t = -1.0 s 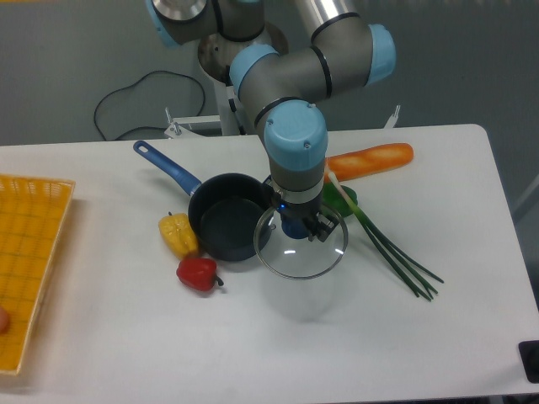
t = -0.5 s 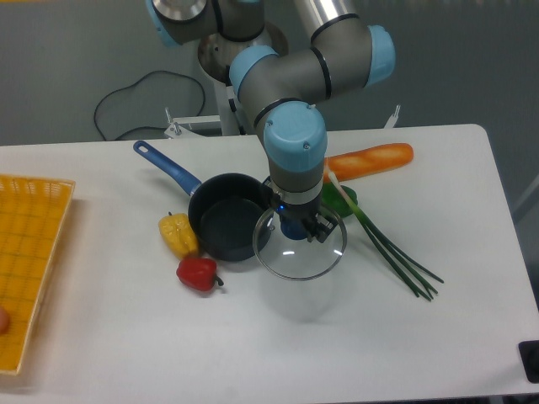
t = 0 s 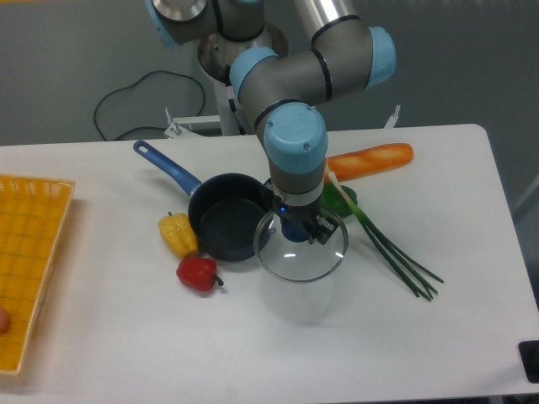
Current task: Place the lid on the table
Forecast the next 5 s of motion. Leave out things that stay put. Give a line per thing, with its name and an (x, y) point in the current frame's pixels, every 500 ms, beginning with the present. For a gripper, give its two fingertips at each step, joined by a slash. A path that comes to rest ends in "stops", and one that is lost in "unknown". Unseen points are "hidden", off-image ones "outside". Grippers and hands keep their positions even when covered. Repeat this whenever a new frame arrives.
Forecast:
glass lid with blue knob: (301, 243) (303, 247) (310, 255) (318, 263) (323, 268) (325, 270) (326, 272) (328, 275) (329, 278) (327, 281) (324, 284)
gripper: (311, 238)/(290, 223) (312, 242)/(290, 228) (321, 249)/(299, 236) (330, 257)/(307, 245) (335, 261)/(312, 249) (335, 263)/(312, 252) (338, 265)/(314, 254) (341, 267)/(318, 256) (341, 271)/(318, 261) (339, 276)/(316, 266) (336, 279)/(313, 269)

